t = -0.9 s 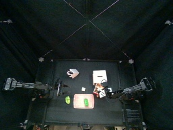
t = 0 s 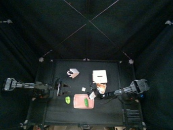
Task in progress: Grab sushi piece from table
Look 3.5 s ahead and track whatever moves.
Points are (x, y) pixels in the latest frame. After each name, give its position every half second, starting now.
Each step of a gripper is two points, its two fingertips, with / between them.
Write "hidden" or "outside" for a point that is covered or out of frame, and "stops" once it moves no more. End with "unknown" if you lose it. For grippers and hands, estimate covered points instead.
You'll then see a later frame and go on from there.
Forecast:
robot's right gripper: (86, 93)/(90, 89) (81, 91)/(86, 87) (80, 88)/(85, 87) (81, 89)/(86, 87) (81, 91)/(86, 90) stops

